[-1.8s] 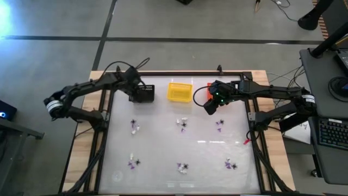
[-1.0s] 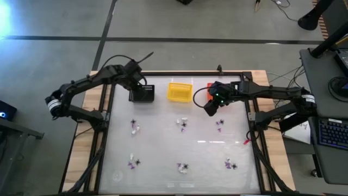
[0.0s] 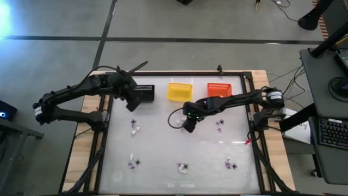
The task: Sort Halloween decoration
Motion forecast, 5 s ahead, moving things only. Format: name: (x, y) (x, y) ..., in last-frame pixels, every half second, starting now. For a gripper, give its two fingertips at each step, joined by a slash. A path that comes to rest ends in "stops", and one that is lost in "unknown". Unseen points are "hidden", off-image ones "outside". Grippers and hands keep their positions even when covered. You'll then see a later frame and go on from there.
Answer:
robot's left gripper: (136, 96)/(138, 99) (133, 97)/(135, 100) (132, 97)/(133, 100) (131, 96)/(132, 100) stops
robot's right gripper: (187, 121)/(190, 118) (181, 125)/(184, 121) (181, 126)/(184, 123) (183, 127)/(186, 123) (184, 125)/(184, 125) (178, 123)/(178, 123) (178, 125)/(179, 124) (177, 127)/(181, 124) (179, 130)/(183, 126) (180, 129)/(182, 127) (180, 125)/(181, 125)

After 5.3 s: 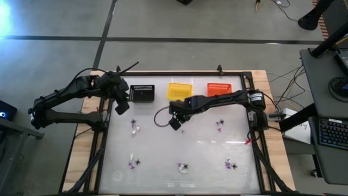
robot's left gripper: (129, 97)/(131, 100) (130, 96)/(131, 100) (129, 96)/(131, 100) (129, 96)/(131, 100) (130, 102)/(132, 105) (130, 113)/(132, 116) (128, 125)/(130, 128) (129, 130)/(131, 133) (130, 132)/(132, 135) stops
robot's right gripper: (179, 117)/(179, 117) (180, 100)/(180, 100) (183, 91)/(183, 91) (183, 91)/(184, 89) (183, 87)/(185, 84) (188, 84)/(191, 81) (186, 88)/(189, 85) (184, 92)/(188, 89) stops

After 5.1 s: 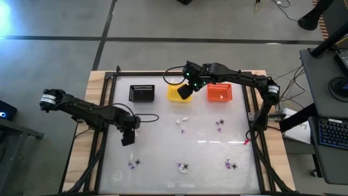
robot's left gripper: (132, 132)/(132, 135) (134, 132)/(134, 136) (135, 132)/(135, 137) (133, 134)/(134, 138) (137, 136)/(137, 137) (143, 135)/(143, 135) (156, 124)/(156, 124) (162, 108)/(162, 108) (164, 105)/(164, 105) stops
robot's right gripper: (184, 91)/(188, 89) (184, 91)/(188, 89) (184, 91)/(188, 89) (184, 91)/(188, 89) (184, 91)/(188, 89) (184, 97)/(187, 94) (179, 111)/(182, 108) (167, 116)/(168, 111) (163, 112)/(164, 107) (161, 110)/(163, 106) (162, 107)/(162, 107)

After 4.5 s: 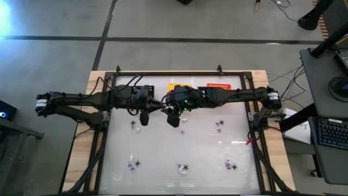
robot's left gripper: (164, 105)/(164, 106) (164, 106)/(164, 106) (164, 106)/(164, 106) (164, 104)/(164, 105) (156, 103)/(157, 107) (150, 100)/(151, 102) (144, 89)/(146, 92) (141, 83)/(143, 85) (140, 82)/(142, 84) (142, 88)/(144, 91) (145, 94)/(146, 97)
robot's right gripper: (161, 110)/(163, 106) (162, 107)/(162, 107) (162, 108)/(162, 107) (164, 106)/(164, 106) (183, 99)/(183, 98) (204, 88)/(205, 88) (217, 89)/(217, 89) (219, 93)/(221, 91) (217, 92)/(220, 90) (209, 96)/(211, 94) (199, 107)/(201, 105)

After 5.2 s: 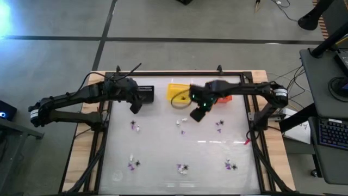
robot's right gripper: (197, 118)/(199, 115) (189, 139)/(190, 136) (187, 155)/(189, 151) (185, 165)/(185, 161) (187, 170)/(188, 166) (189, 170)/(189, 168) (188, 167)/(188, 167) (189, 160)/(189, 160) (189, 160)/(189, 160) (190, 161)/(191, 161) (195, 164)/(198, 159)

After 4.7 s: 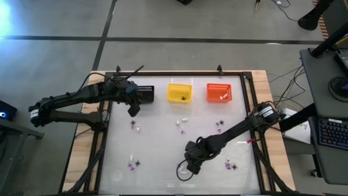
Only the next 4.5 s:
robot's right gripper: (195, 161)/(196, 158) (194, 164)/(198, 159) (193, 166)/(197, 161) (198, 163)/(199, 162) (197, 164)/(198, 164) (191, 159)/(191, 159) (182, 136)/(182, 136) (180, 103)/(181, 103) (183, 88)/(183, 88) (182, 88)/(183, 88)

